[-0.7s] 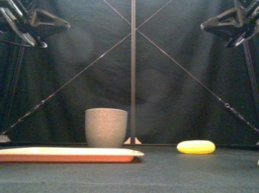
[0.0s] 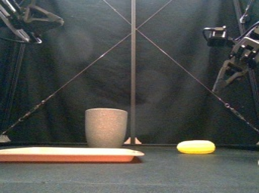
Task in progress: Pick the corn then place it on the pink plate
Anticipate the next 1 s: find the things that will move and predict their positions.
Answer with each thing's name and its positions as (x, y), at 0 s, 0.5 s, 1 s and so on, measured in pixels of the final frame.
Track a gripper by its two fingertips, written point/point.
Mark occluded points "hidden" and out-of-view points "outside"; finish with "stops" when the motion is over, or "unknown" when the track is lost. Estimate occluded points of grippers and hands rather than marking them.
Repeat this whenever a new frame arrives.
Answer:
right gripper: (213, 91)/(215, 93) (207, 106)/(214, 104) (198, 135)/(204, 137)

